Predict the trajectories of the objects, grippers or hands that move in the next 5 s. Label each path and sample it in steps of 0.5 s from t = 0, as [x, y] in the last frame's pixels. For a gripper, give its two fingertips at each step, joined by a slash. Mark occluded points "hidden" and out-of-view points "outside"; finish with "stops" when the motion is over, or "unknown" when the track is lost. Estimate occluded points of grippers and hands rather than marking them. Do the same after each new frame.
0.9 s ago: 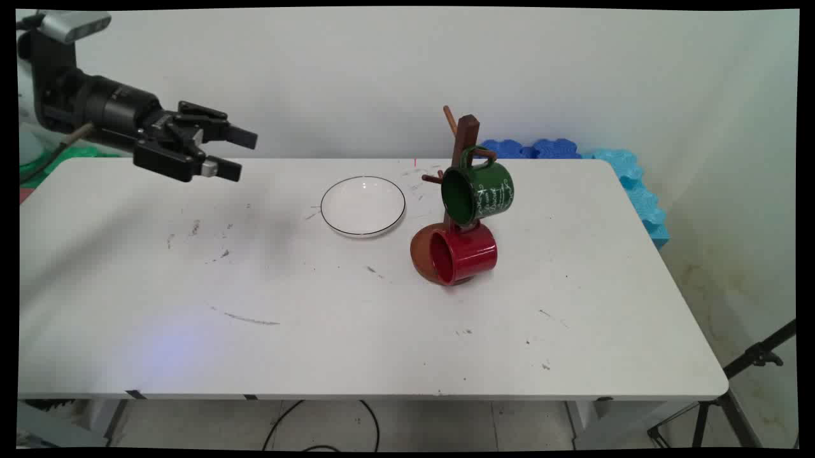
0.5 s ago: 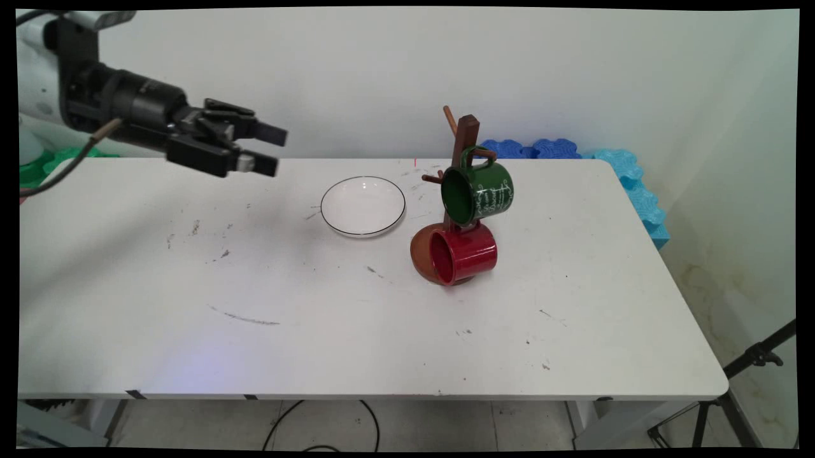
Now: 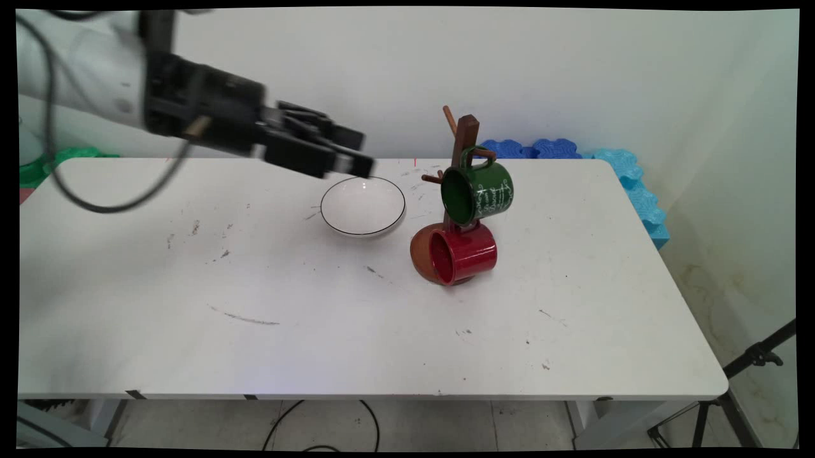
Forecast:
green mug: [478, 191] [478, 191] [478, 191] [478, 191] [480, 190] [486, 188] [495, 186] [488, 186] [436, 189] [368, 201] [322, 216]
robot gripper: [373, 168]/[363, 141] [442, 198]/[418, 171] [477, 211]/[444, 182] [509, 223]/[468, 191] [503, 213]/[487, 199] [502, 206]/[497, 200] [507, 204]/[502, 198] [499, 206]/[495, 200] [441, 211]/[439, 204] [362, 222]/[362, 216] [313, 236]/[314, 231]

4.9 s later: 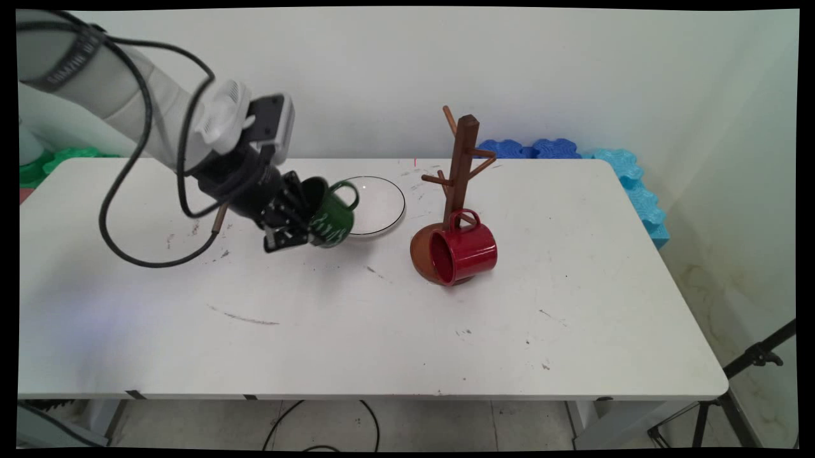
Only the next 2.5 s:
green mug: [323, 212] [315, 241] [309, 268] [308, 286] [311, 295] [314, 302]
robot gripper: [315, 233]/[316, 228] [304, 260]/[305, 255] [297, 287]/[298, 282] [298, 306]/[299, 300] [300, 317]/[303, 308] [302, 327]/[308, 312]

